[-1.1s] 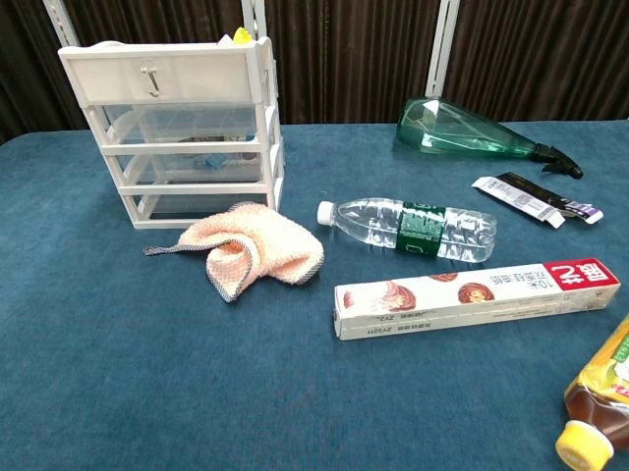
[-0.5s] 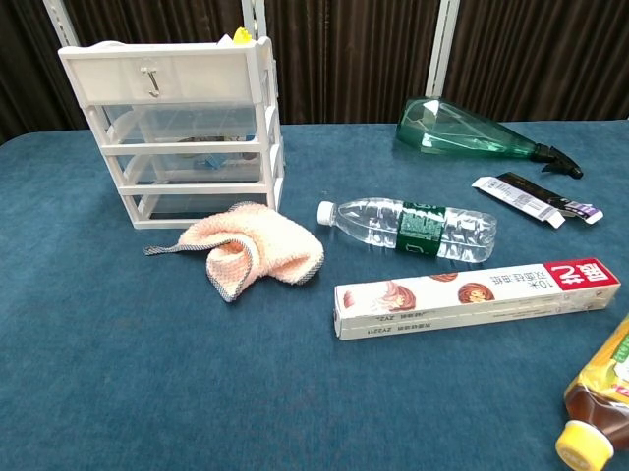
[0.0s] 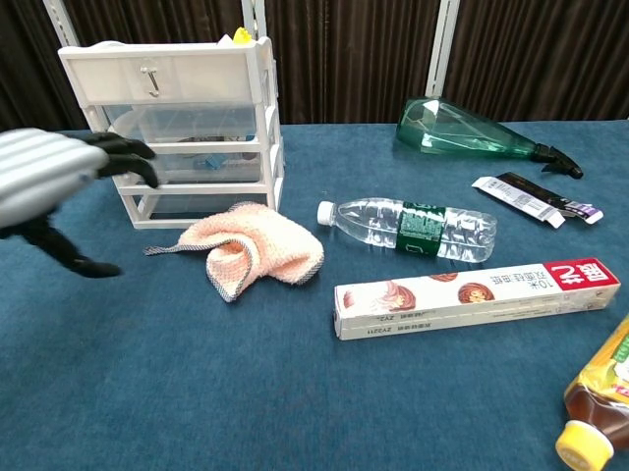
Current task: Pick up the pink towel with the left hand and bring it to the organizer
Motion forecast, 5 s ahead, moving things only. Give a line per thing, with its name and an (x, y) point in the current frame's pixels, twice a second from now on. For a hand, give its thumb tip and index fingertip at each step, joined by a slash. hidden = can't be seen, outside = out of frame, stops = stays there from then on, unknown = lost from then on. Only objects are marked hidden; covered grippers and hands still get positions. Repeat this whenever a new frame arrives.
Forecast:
pink towel with checkered trim: (252, 247) (253, 248) (255, 251) (240, 235) (232, 167) (231, 105) (206, 100) (178, 130) (187, 141) (200, 142) (209, 143)
left five-fingered robot hand: (120, 271)/(155, 186) (220, 285)/(247, 218) (257, 286)/(272, 241) (242, 256)/(244, 237) (229, 183)/(227, 160) (220, 117)/(212, 91) (194, 107)/(188, 83) (164, 127)/(168, 114) (173, 137)/(176, 126) (187, 139)/(190, 128) (197, 140)/(200, 129)

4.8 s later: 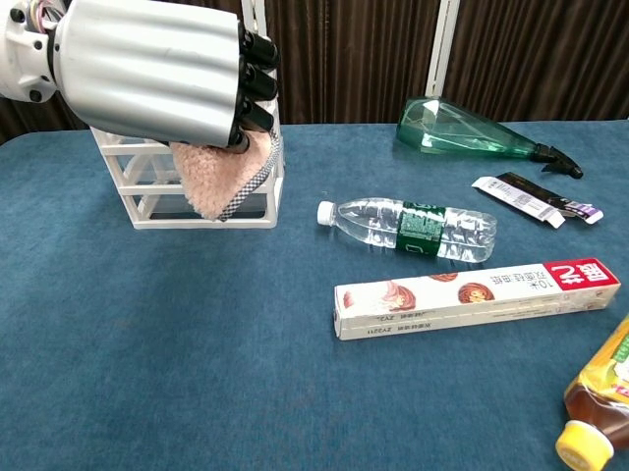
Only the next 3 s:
pink towel with checkered trim: (206, 143) (213, 143) (225, 145) (235, 154) (233, 165) (214, 207) (197, 232)
left five-fingered robot hand: (195, 140)/(198, 130) (201, 140)/(204, 129) (214, 145)/(219, 133) (223, 155)/(229, 144) (221, 163)/(228, 153) (204, 209)/(262, 211) (153, 256)/(263, 252)

